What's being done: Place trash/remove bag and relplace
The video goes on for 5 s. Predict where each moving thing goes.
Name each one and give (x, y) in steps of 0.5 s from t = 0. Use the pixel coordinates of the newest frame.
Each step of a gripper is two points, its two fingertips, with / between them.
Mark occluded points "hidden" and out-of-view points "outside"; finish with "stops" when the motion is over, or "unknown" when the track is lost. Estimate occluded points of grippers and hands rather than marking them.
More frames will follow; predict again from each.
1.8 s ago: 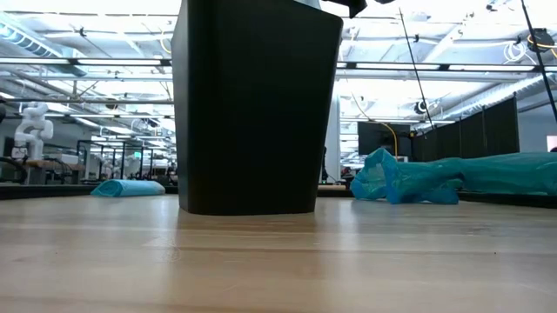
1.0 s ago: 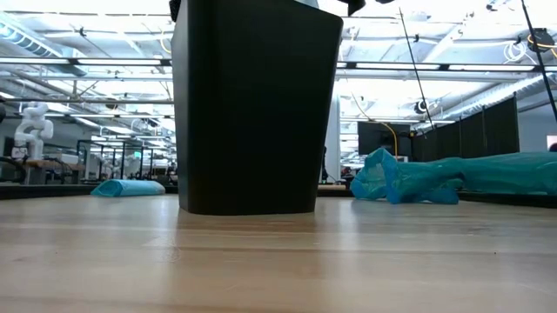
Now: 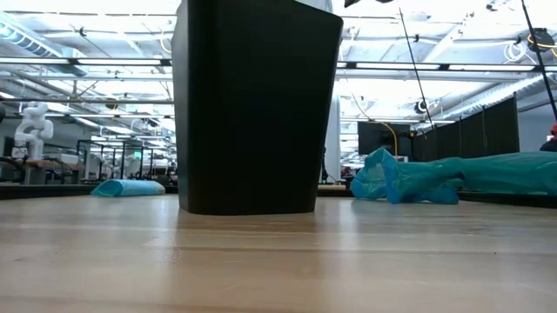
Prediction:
filled translucent drawstring trash bag: (263, 63) (261, 59) (261, 58) (262, 56) (261, 54) (259, 54) (259, 53) (259, 52) (259, 52) (261, 47) (263, 33)
robot's left gripper: outside outside outside (265, 9)/outside outside outside outside outside outside outside outside

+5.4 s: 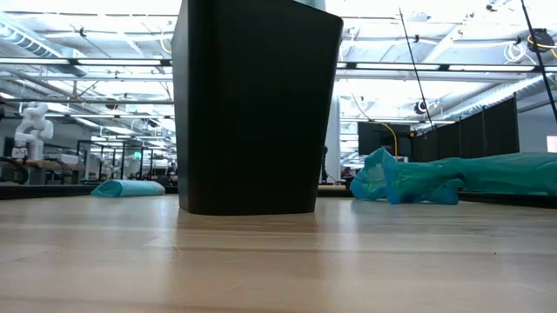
filled translucent drawstring trash bag: (265, 22) (263, 9) (259, 4) (259, 4) (259, 4) (259, 4) (259, 8) (259, 16) (259, 17) (260, 15) (261, 6)
robot's left gripper: outside (263, 1)/outside outside outside outside outside (250, 1)/outside outside outside stops
robot's right gripper: outside outside outside outside outside outside outside outside/(269, 4) outside outside outside

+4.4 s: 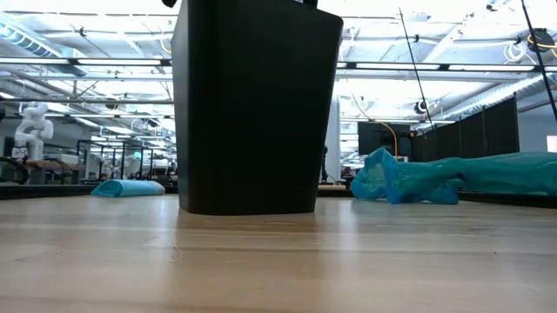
filled translucent drawstring trash bag: (259, 17) (260, 8) (271, 4) (320, 23) (370, 41) (416, 65) (453, 107) (489, 150) (493, 171) (494, 169) (493, 155)
robot's right gripper: outside outside outside outside outside outside (413, 2)/(413, 2) (486, 132)/(486, 132) (514, 204)/(515, 205) (550, 188)/outside (526, 112)/(555, 126)

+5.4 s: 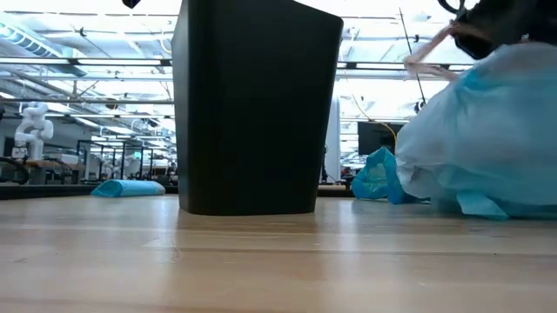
empty teal trash bag: (457, 177) (457, 177) (457, 177) (457, 177) (457, 177) (457, 177) (457, 177) (457, 177) (457, 177) (456, 178) (437, 143)
robot's left gripper: outside outside (197, 3)/outside (197, 3)/outside (197, 3)/outside (197, 6)/outside (196, 12)/outside (197, 23)/(205, 12) (201, 30)/(209, 20) (201, 30)/(209, 19) (191, 39)/(200, 32)
robot's right gripper: (507, 62)/(534, 79) outside outside outside (455, 55)/(469, 70) (387, 56)/(398, 67) (391, 115)/(395, 117) (409, 133)/(399, 133) (397, 166)/(384, 164) (394, 204)/(383, 201) (367, 161)/(367, 161)

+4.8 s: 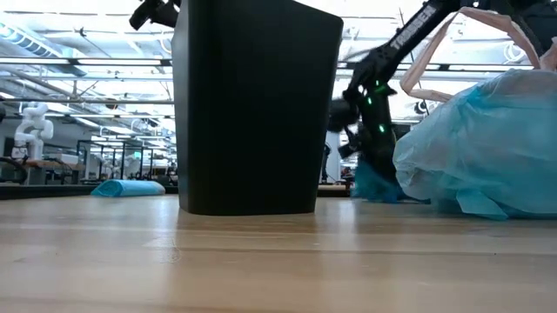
empty teal trash bag: (455, 178) (410, 91) (358, 28) (309, 4) hidden (281, 0) (230, 1) (178, 2) hidden (181, 3) hidden
robot's left gripper: (197, 32)/(206, 23) (187, 43)/(196, 37) (182, 50)/(189, 44) (169, 53)/(176, 48) (167, 54)/(173, 49) (167, 53)/(173, 47) (162, 43)/(168, 35) (148, 31)/(153, 22) (142, 36)/(148, 27) (129, 33)/(134, 23) (142, 16)/(145, 2)
robot's right gripper: (388, 199)/(387, 198) (339, 66)/(339, 66) outside outside outside outside outside outside outside outside outside

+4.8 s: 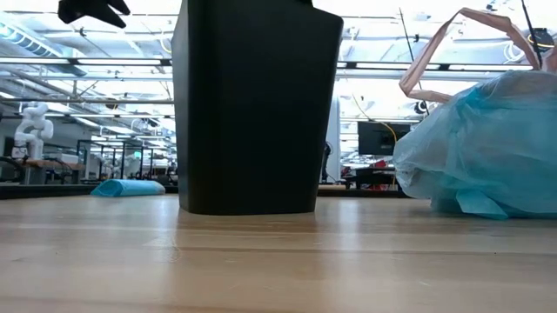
robot's left gripper: (128, 29)/(133, 18) (158, 6)/outside outside outside outside outside outside (234, 1)/(234, 1) outside outside outside

